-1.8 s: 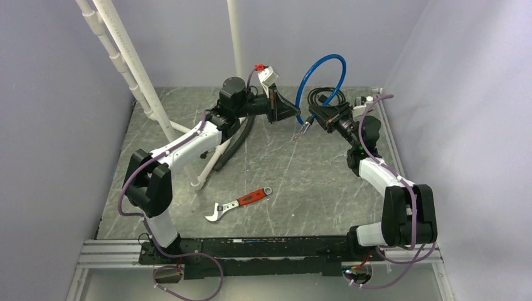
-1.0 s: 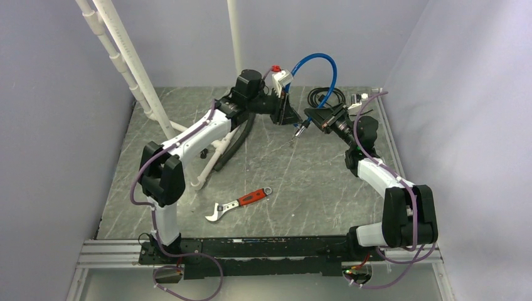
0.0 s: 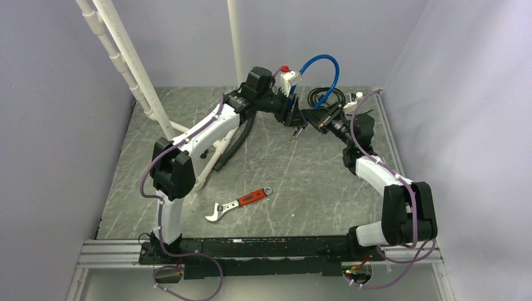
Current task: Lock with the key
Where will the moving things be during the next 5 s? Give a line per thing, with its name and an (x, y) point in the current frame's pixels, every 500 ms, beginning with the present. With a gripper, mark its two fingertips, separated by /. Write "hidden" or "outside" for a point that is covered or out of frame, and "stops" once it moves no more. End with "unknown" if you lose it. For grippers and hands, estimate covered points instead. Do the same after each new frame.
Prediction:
blue cable lock: (314, 93) (314, 94) (309, 90) (303, 86) (300, 84) (301, 84) (302, 84) (299, 79) (295, 72) (288, 57) (286, 53)
small silver keys: (290, 141) (288, 142) (285, 137) (283, 131) (281, 127) (280, 127) (278, 126) (279, 123) (280, 118) (287, 106) (290, 100)
robot's left gripper: (302, 119)/(307, 125) (303, 122)/(306, 126) (300, 125)/(302, 127) (297, 116)/(299, 117) (296, 115)/(298, 116) (298, 119)/(300, 121) (298, 112)/(304, 116) (299, 119)/(300, 120) (297, 106)/(298, 106) (302, 72)/(302, 71) (302, 72)/(302, 72)
robot's right gripper: (301, 110)/(301, 111) (300, 111)/(300, 112) (296, 109)/(299, 113) (305, 105)/(311, 111) (311, 94)/(316, 100) (310, 98)/(311, 100) (303, 97)/(303, 97) (302, 95)/(302, 95) (304, 90)/(310, 95) (297, 100)/(300, 101) (288, 97)/(289, 97)

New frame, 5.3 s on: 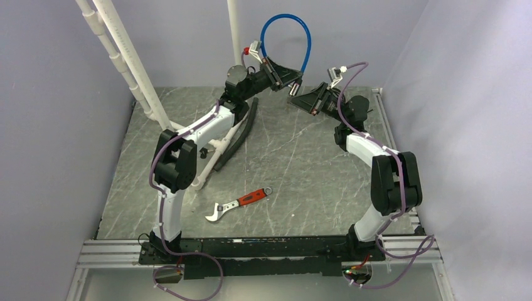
blue cable lock: (286, 54) (288, 55) (293, 57) (296, 57) (289, 57) (287, 57) (286, 55) (289, 57) (292, 60) (290, 57) (299, 86)
small silver keys: (290, 99) (287, 104) (285, 110) (286, 112) (284, 113) (282, 112) (281, 111) (282, 111) (282, 114) (282, 121) (307, 125)
robot's left gripper: (302, 74)/(302, 73) (300, 78)/(301, 78) (303, 83)/(303, 83) (302, 87)/(303, 87) (300, 84)/(301, 84) (298, 81)/(299, 81) (299, 80)/(300, 80) (299, 80)/(300, 81) (300, 85)/(300, 86) (299, 84)/(299, 84) (295, 92)/(296, 92)
robot's right gripper: (288, 99)/(288, 99) (288, 104)/(288, 104) (289, 108)/(289, 108) (290, 109)/(292, 109) (287, 104)/(289, 103) (284, 107)/(285, 107) (284, 108)/(284, 108) (283, 109)/(283, 109) (283, 115)/(283, 114) (282, 125)/(282, 125) (301, 119)/(301, 119)

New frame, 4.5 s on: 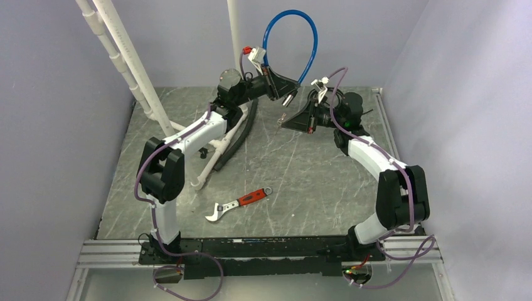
blue cable lock: (290, 57) (300, 89) (309, 121) (317, 150) (322, 173) (326, 195) stops
small silver keys: (282, 121) (310, 125) (338, 129) (355, 138) (355, 154) (355, 171) (345, 180) (335, 189) (327, 196) stops
robot's left gripper: (299, 83)/(299, 84) (295, 94)/(296, 94) (298, 129)/(299, 129) (312, 183)/(312, 183) (311, 210)/(312, 210) (305, 194)/(313, 207) (295, 158)/(305, 174) (279, 136)/(291, 153) (276, 141)/(287, 158) (277, 143)/(286, 161) (275, 135)/(285, 150)
robot's right gripper: (282, 124)/(282, 124) (305, 119)/(305, 119) (336, 122)/(336, 122) (358, 145)/(359, 145) (360, 168)/(361, 168) (360, 172)/(360, 172) (342, 177)/(342, 177) (329, 196)/(329, 196) (331, 192)/(336, 184) (347, 128)/(361, 120) (339, 102)/(351, 97)

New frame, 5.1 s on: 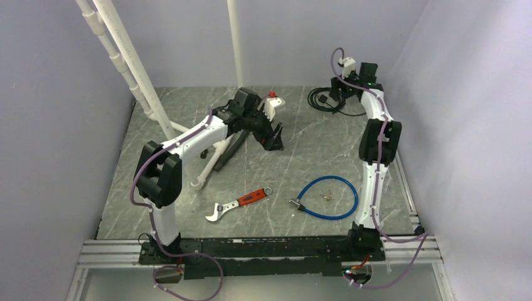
small black cable padlock: (341, 107) (341, 107) (341, 107) (341, 107) (341, 107) (338, 85) (339, 62) (336, 67) (331, 79) (327, 90) (326, 96)
robot's left gripper: (274, 134)/(284, 148) (272, 134)/(282, 148) (271, 132)/(282, 146) (270, 132)/(281, 145) (271, 129)/(282, 142) (271, 130)/(282, 144) (273, 120)/(284, 135) (282, 97)/(293, 114) (295, 96)/(305, 112) (311, 117)/(318, 130) (309, 120)/(315, 133)
robot's right gripper: (330, 96)/(343, 90) (320, 100)/(332, 94) (316, 101)/(326, 96) (317, 103)/(324, 99) (321, 104)/(326, 100) (329, 72)/(335, 70) (337, 44)/(343, 43) (336, 47)/(339, 46) (342, 55)/(345, 59) (336, 64)/(339, 69) (336, 68)/(338, 74)

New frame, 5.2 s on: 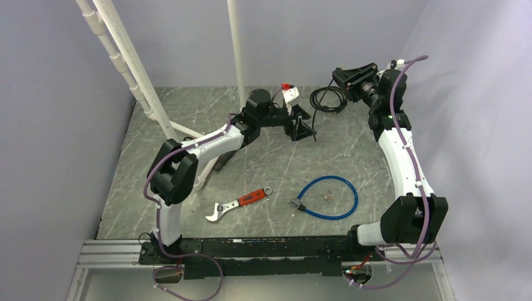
small black cable padlock: (325, 98) (315, 113) (308, 128) (310, 136) (310, 139) (308, 139) (305, 139) (303, 139) (298, 136) stops
robot's left gripper: (311, 118)/(316, 133) (310, 127)/(310, 127) (297, 135)/(297, 135) (294, 141)/(294, 141) (293, 145)/(293, 145) (292, 142)/(292, 142) (291, 141)/(291, 141) (289, 140)/(288, 145) (276, 126)/(276, 139) (269, 129)/(269, 141) (269, 133)/(269, 137)
robot's right gripper: (335, 72)/(337, 79) (336, 82)/(337, 90) (344, 111)/(354, 124) (340, 127)/(356, 121) (319, 144)/(324, 129) (318, 152)/(319, 139) (321, 153)/(321, 145) stops

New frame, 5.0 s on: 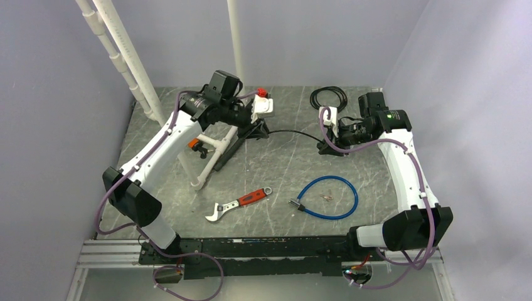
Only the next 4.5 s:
small black cable padlock: (295, 136) (295, 136) (302, 121) (306, 113) (308, 112) (308, 115) (308, 116) stops
robot's left gripper: (269, 132)/(269, 137) (267, 138)/(267, 139) (283, 126)/(283, 126) (301, 109)/(301, 109) (305, 111)/(305, 111) (306, 112)/(306, 112) (305, 114)/(305, 114) stops
robot's right gripper: (319, 152)/(320, 147) (319, 152)/(320, 147) (312, 141)/(313, 136) (296, 127)/(297, 123) (293, 126)/(295, 122) (293, 131)/(295, 127) (292, 132)/(294, 128) stops

